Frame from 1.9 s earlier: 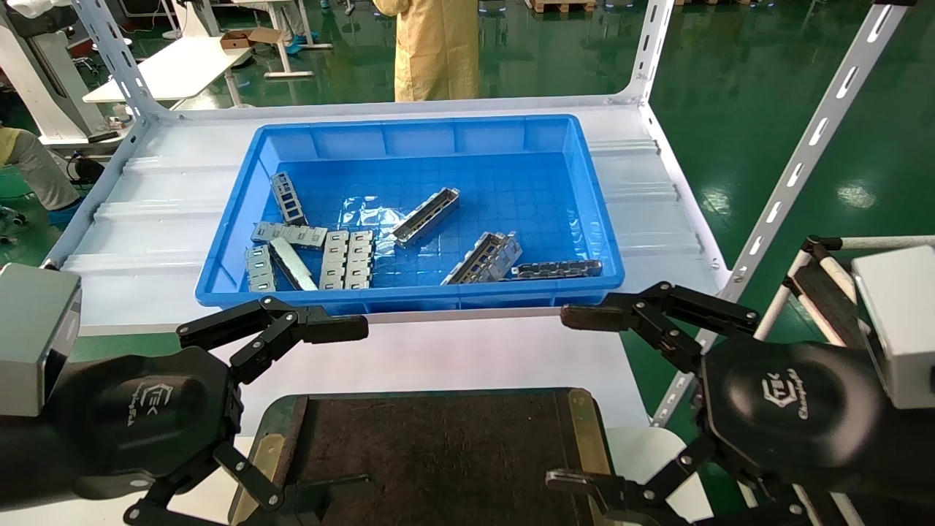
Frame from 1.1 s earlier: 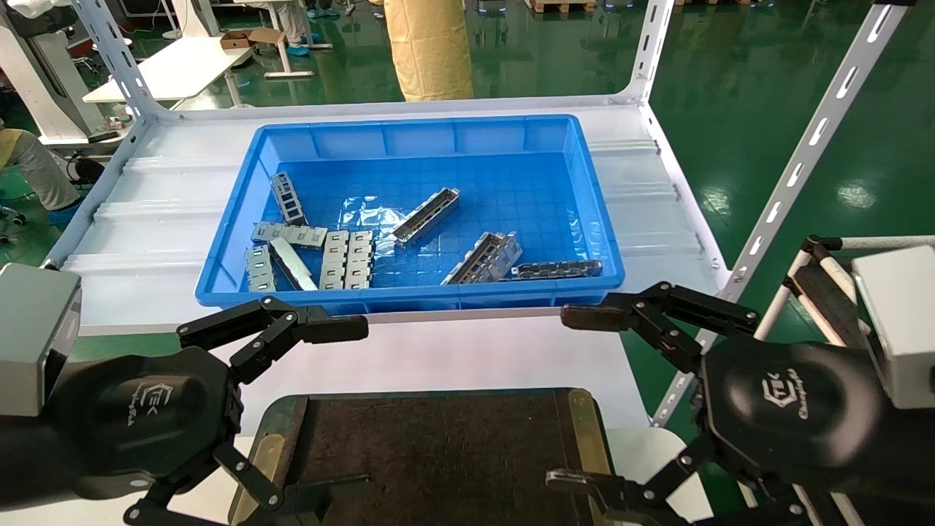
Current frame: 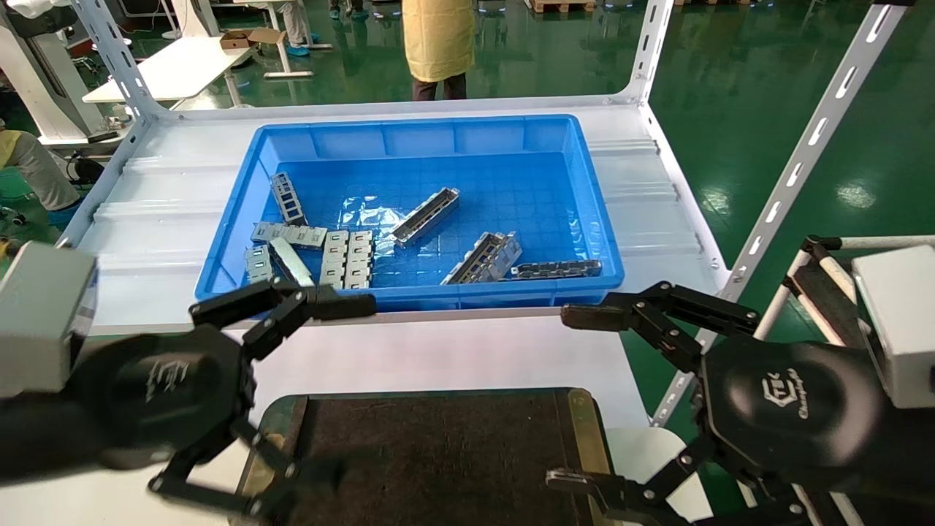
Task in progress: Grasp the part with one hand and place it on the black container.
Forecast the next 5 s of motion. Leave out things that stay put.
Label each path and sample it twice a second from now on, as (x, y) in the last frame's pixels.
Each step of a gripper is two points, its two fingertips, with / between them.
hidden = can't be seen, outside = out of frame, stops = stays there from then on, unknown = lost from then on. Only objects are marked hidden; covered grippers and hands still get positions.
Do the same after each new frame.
perforated metal bracket: (425, 215) (425, 215) (425, 215) (425, 215) (425, 215) (425, 215) (425, 215) (423, 214) (427, 167) (462, 205) (504, 267)
robot's left gripper: (342, 410)/(337, 298) (394, 296)/(369, 226) (430, 230)/(396, 183) (429, 218)/(392, 182) (416, 219)/(376, 188) (420, 224)/(381, 196) (421, 227)/(391, 207) (416, 223)/(402, 214) (417, 181)/(406, 174) (452, 178)/(443, 168) (472, 273)/(465, 260)
robot's right gripper: (568, 457)/(575, 331) (568, 457)/(575, 331) (568, 457)/(575, 331) (568, 457)/(575, 331) (568, 457)/(575, 331) (567, 455)/(573, 333) (556, 437)/(563, 344) (547, 406)/(550, 367) (546, 391)/(547, 381) stops

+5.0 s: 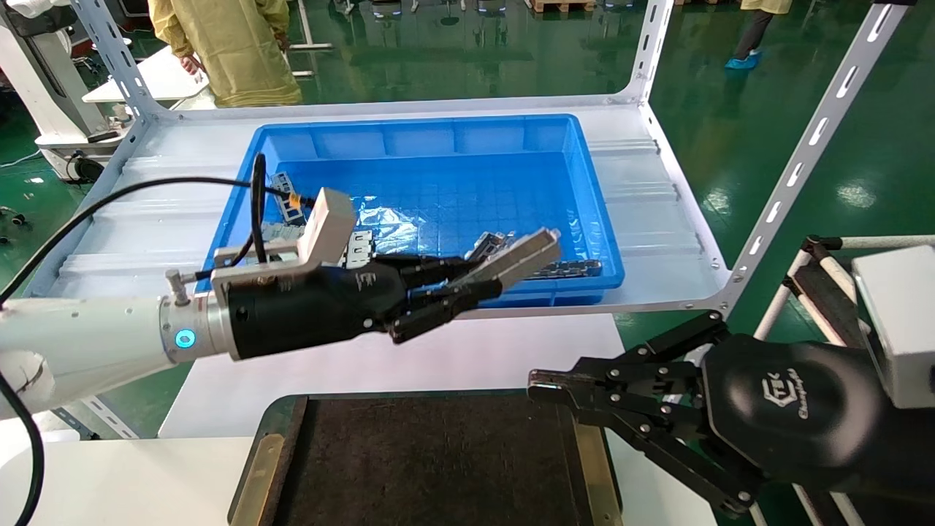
perforated metal bracket: (504, 267) (516, 427) (482, 463) (481, 441) (472, 431) (465, 430) (463, 434) stops
robot's left gripper: (472, 273)/(465, 260) (490, 415)/(483, 401) (475, 467)/(465, 459) (472, 454)/(461, 452) (469, 442)/(458, 443) (463, 439)/(452, 441) (461, 446)/(450, 449) (464, 451)/(450, 455) (474, 432)/(446, 438) (469, 425)/(428, 423) (444, 462)/(402, 443)
robot's right gripper: (546, 389)/(547, 383) (546, 389)/(547, 383) (546, 389)/(547, 383) (546, 389)/(547, 383) (546, 389)/(547, 383) (546, 389)/(547, 383) (546, 389)/(547, 383) (546, 394)/(548, 377) (549, 417)/(554, 358) (560, 445)/(567, 339) (568, 457)/(575, 332)

